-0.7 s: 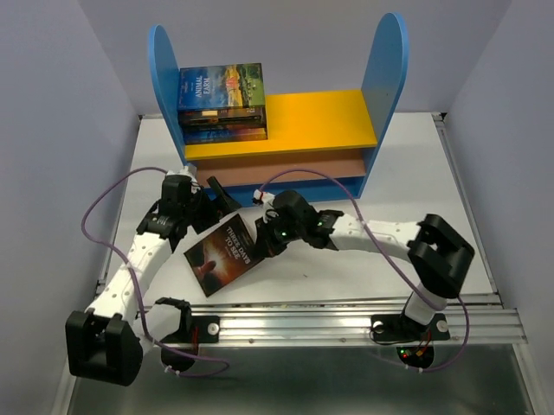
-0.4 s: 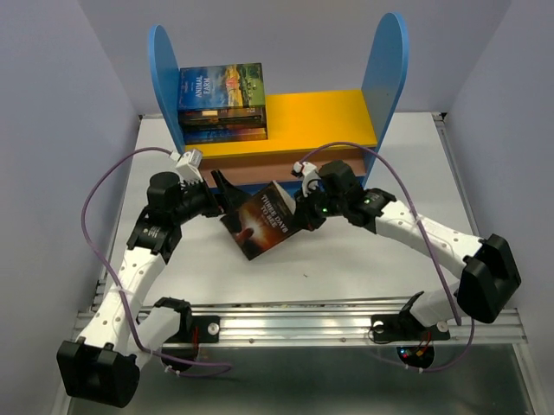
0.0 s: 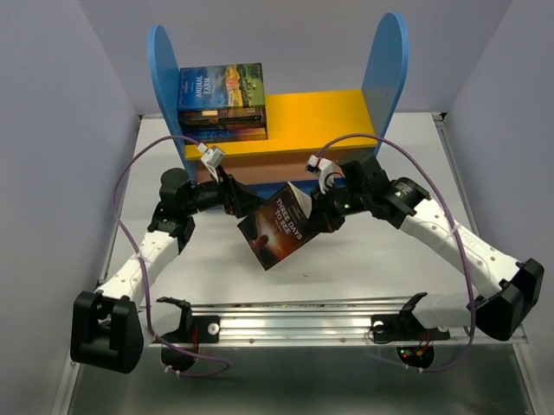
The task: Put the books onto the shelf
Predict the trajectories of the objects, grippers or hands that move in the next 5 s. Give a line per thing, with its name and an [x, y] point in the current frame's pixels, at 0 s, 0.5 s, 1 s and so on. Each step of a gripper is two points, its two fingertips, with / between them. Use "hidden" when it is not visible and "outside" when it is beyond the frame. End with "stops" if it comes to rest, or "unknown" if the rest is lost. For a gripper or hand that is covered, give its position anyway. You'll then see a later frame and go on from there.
dark Three Days to See book: [280, 226] [283, 228] [282, 228] [285, 224] [286, 199] [251, 105] [241, 93] [235, 96] [234, 99] [233, 98] [223, 91]
robot's left gripper: [257, 191]/[268, 201] [268, 195]/[272, 218] [276, 205]/[277, 222] [281, 214]/[281, 215] [280, 195]/[281, 196] [241, 95]/[243, 94] [224, 83]/[225, 81] [218, 97]/[220, 81] [217, 116]/[220, 82] [223, 123]/[234, 92] [205, 123]/[216, 92]
robot's right gripper: [304, 230]/[304, 230] [306, 234]/[306, 234] [308, 230]/[308, 230] [312, 224]/[312, 224] [332, 199]/[363, 188] [355, 185]/[390, 185] [345, 188]/[378, 187] [325, 183]/[357, 179] [293, 159]/[323, 151] [267, 143]/[276, 138] [256, 117]/[260, 113]

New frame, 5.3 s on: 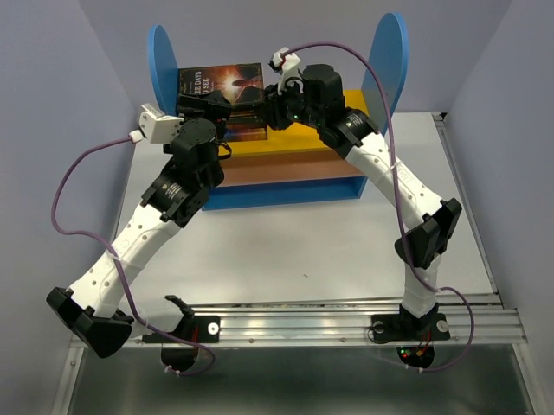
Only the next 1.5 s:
robot's left gripper: [204, 122]/[217, 92] [209, 120]/[228, 94] [219, 196]/[245, 183] [182, 237]/[202, 214]
robot's right gripper: [255, 114]/[260, 110] [260, 146]/[283, 127] [328, 182]/[359, 180] [361, 214]/[389, 224]

